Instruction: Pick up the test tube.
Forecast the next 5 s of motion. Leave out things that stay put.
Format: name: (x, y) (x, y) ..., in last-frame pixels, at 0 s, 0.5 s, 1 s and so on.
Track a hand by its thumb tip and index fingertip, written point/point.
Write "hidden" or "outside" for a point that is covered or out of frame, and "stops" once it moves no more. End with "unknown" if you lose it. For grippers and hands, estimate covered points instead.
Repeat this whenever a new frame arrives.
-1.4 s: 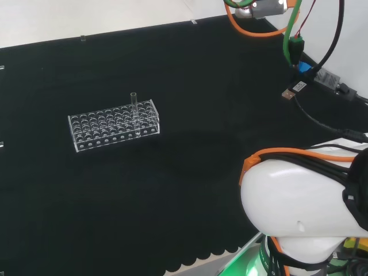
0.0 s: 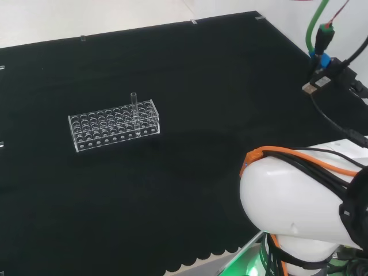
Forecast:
robot hand: outside outside outside outside (170, 10)/(177, 0) (158, 28)/(165, 8) (146, 46)/(154, 16) (136, 64)/(142, 33) (128, 82)/(133, 52) (126, 96)/(130, 69) (123, 107)/(126, 81)

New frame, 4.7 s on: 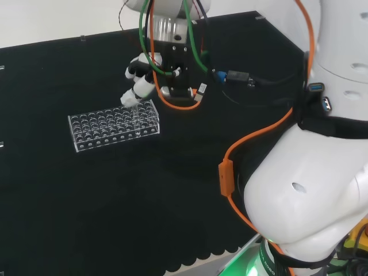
clear glass test tube: (136, 114) (136, 114) (136, 114) (136, 114) (136, 114) (136, 114) (135, 113) (134, 111) (134, 109) (134, 103) (133, 89)
robot hand: (125, 102)/(129, 75) (121, 110)/(124, 85) (126, 108)/(127, 84) (128, 111)/(129, 88) (127, 113)/(128, 92) (128, 105)/(129, 93) (126, 102)/(127, 92) (126, 100)/(126, 89) (125, 98)/(126, 87) (126, 92)/(126, 81) (124, 79)/(124, 68)

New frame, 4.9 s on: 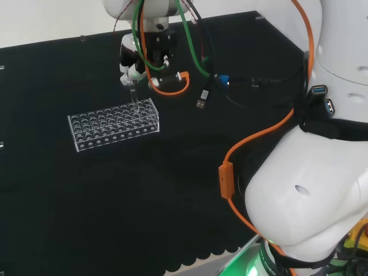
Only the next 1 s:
clear glass test tube: (133, 92) (131, 79) (135, 59)
robot hand: (125, 81)/(125, 70) (122, 70)/(122, 58) (127, 46)/(128, 34)

